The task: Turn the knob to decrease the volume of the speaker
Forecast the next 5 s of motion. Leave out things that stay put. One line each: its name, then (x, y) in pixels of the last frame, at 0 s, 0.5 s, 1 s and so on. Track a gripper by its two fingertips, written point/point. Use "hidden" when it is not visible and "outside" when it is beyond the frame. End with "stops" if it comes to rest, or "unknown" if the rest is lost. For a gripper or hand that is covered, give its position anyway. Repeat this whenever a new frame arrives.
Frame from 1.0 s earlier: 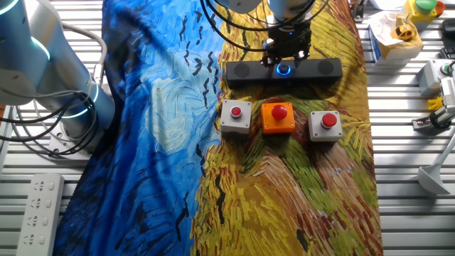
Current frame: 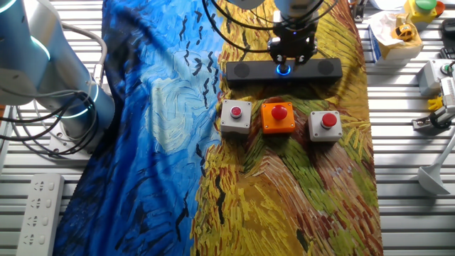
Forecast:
gripper: (286, 68)/(293, 69) (286, 68)/(292, 71) (285, 68)/(290, 72) (284, 69)/(290, 73) (281, 67)/(286, 71) (284, 70)/(285, 70) (284, 71)/(284, 71) (281, 94)/(281, 94) (282, 98)/(282, 98) (280, 105)/(280, 105) (279, 132)/(279, 132)

